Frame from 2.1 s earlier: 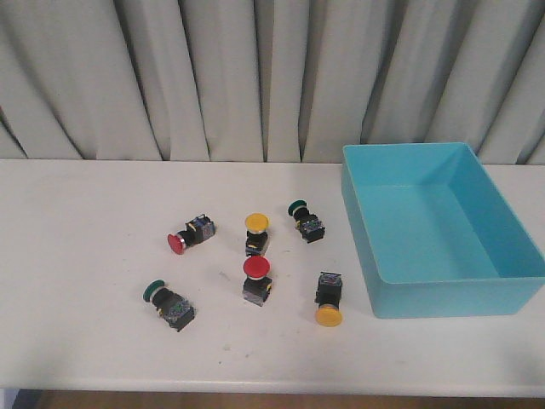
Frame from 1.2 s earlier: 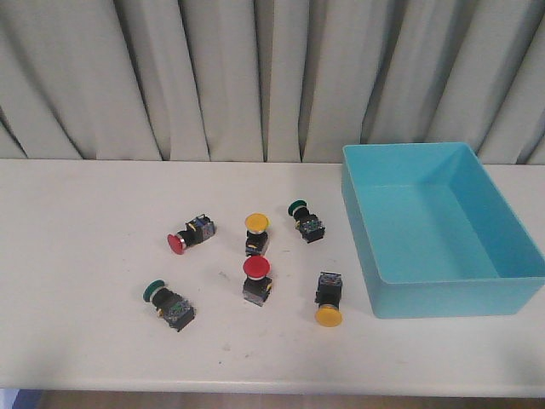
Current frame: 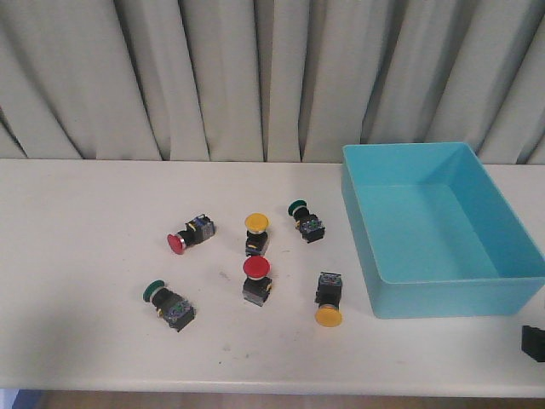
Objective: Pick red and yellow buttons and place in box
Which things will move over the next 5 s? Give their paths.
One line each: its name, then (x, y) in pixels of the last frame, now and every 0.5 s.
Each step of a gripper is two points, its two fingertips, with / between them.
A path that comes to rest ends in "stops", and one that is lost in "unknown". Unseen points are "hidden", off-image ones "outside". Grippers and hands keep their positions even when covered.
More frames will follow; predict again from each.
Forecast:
red push button: (257, 280) (257, 280) (257, 280) (257, 280) (257, 280) (257, 280) (257, 280) (257, 279) (266, 281) (290, 287) (314, 293)
robot's left gripper: outside outside outside (88, 258)/(116, 298) (211, 257)/(222, 300) (253, 252)/(278, 277) (249, 258)/(277, 278) (254, 274)/(272, 287) (248, 244)/(265, 258) (204, 228)/(221, 248) (290, 256)/(297, 289)
robot's right gripper: outside (536, 315)/outside (515, 319)/outside (515, 327)/outside (514, 327)/outside (513, 327)/outside (513, 327)/outside (513, 327)/outside (512, 327)/outside (508, 334)/outside (421, 335)/(449, 300)

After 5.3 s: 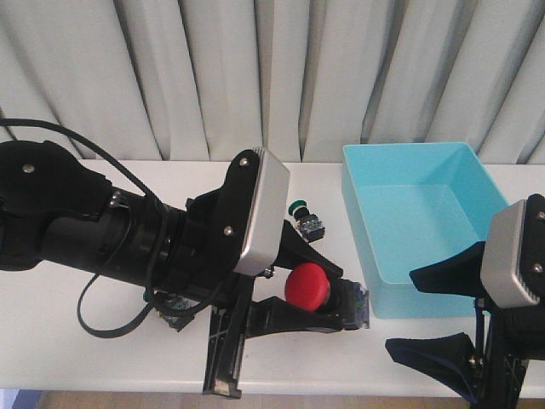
red push button: (328, 297) (334, 302) (338, 305) (358, 289) (405, 249) (451, 210) (456, 223) hidden hidden (446, 258) (446, 258)
robot's left gripper: (335, 281)/(333, 323) (345, 286)/(342, 330) (346, 290)/(343, 335) (346, 290)/(342, 337) (303, 251)/(303, 317) (262, 238)/(269, 292) (261, 238)/(269, 292) (261, 238)/(269, 292) (261, 238)/(269, 292) (262, 244)/(270, 297) (257, 230)/(279, 274)
robot's right gripper: (399, 342)/(414, 290) (355, 351)/(366, 286) (342, 344)/(349, 291) (342, 339)/(348, 298) (348, 321)/(357, 284) (438, 240)/(461, 236) (449, 249)/(472, 248) (438, 262)/(459, 262) (438, 272)/(464, 272) (421, 217)/(452, 210) (440, 284)/(473, 270)

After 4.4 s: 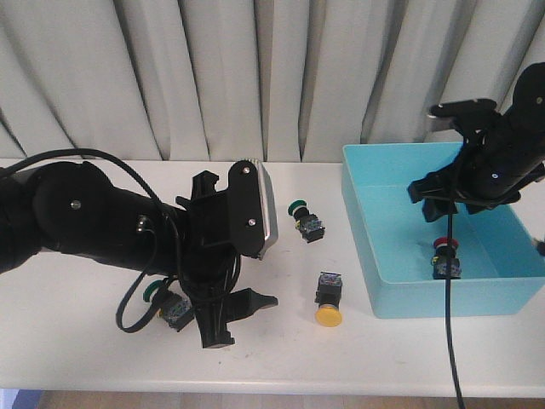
yellow push button: hidden (256, 234) (256, 234) (256, 234) (256, 234) (242, 216) (219, 186) (174, 210) (197, 263) (265, 298) (304, 289)
robot's left gripper: (262, 241)/(269, 295) (260, 244)/(273, 294) (241, 212)/(270, 239) (251, 217)/(279, 237) (250, 223)/(276, 238) (253, 225)/(269, 233) (229, 150)/(249, 160) (154, 197)/(176, 212) (208, 242)/(225, 267) (289, 271)/(296, 310) (335, 262)/(342, 304)
robot's right gripper: (430, 215)/(461, 209) (436, 280)/(469, 266) (439, 281)/(472, 267) (435, 272)/(469, 258) (435, 270)/(468, 257) (434, 268)/(468, 255) (434, 267)/(467, 254) (434, 266)/(467, 253) (415, 279)/(445, 265) (354, 336)/(355, 290) (333, 335)/(324, 281)

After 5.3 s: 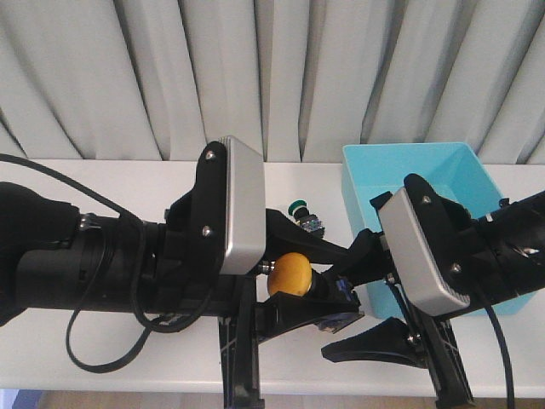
yellow push button: (314, 291) (316, 295) (317, 292) (339, 283) (440, 219) (427, 216) (409, 230) stops
robot's left gripper: (342, 263)/(349, 307) (345, 268)/(351, 312) (342, 253)/(352, 333) (299, 248)/(311, 318) (247, 243)/(260, 301) (247, 250)/(258, 309) (246, 253)/(258, 312) (246, 253)/(257, 313) (247, 243)/(259, 301) (246, 243)/(259, 301) (250, 267)/(255, 276)
robot's right gripper: (329, 344)/(319, 295) (326, 335)/(320, 302) (326, 330)/(321, 298) (350, 323)/(347, 295) (438, 245)/(457, 240) (413, 236)/(429, 235) (405, 254)/(420, 252) (405, 233)/(430, 231) (466, 225)/(501, 222) (542, 318)/outside outside

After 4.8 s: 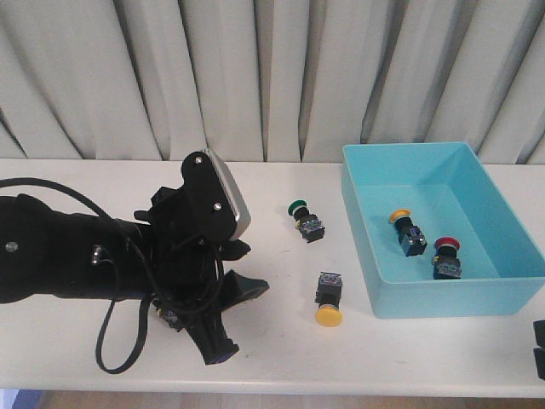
robot's left gripper: (246, 257)/(260, 286) (253, 271)/(253, 271) (253, 272)/(253, 272) (104, 189)/(104, 189) outside outside stops

